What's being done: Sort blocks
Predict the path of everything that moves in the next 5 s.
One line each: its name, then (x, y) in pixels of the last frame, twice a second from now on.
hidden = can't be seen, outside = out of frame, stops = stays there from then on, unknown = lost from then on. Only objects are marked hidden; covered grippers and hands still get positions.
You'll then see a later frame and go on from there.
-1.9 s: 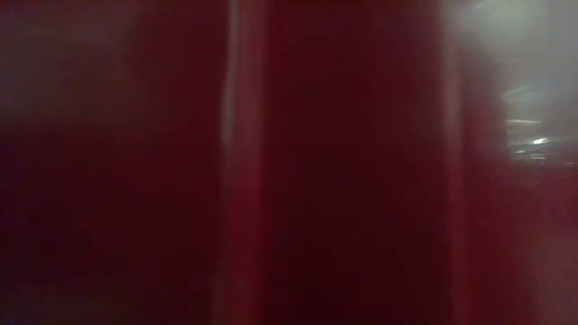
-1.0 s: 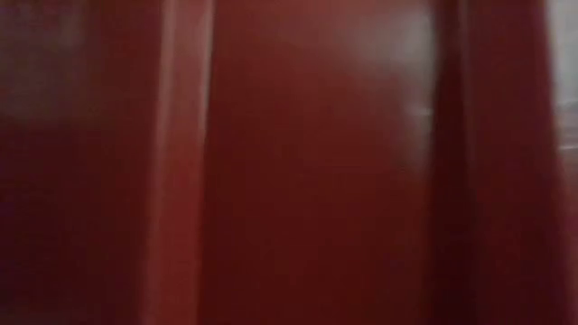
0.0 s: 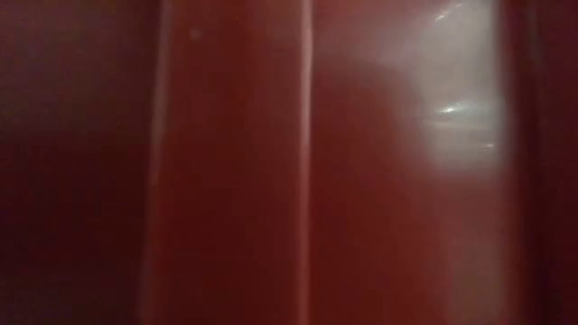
red ribbed plastic bin: (305, 162) (291, 162) (290, 162) (290, 162) (293, 162) (286, 162) (289, 162) (286, 162) (284, 162) (284, 162) (292, 162)

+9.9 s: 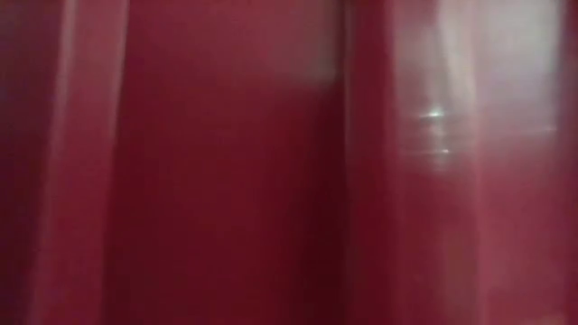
red ribbed plastic bin: (288, 162) (287, 162) (290, 162) (286, 143) (281, 122) (284, 147) (287, 162) (294, 162) stops

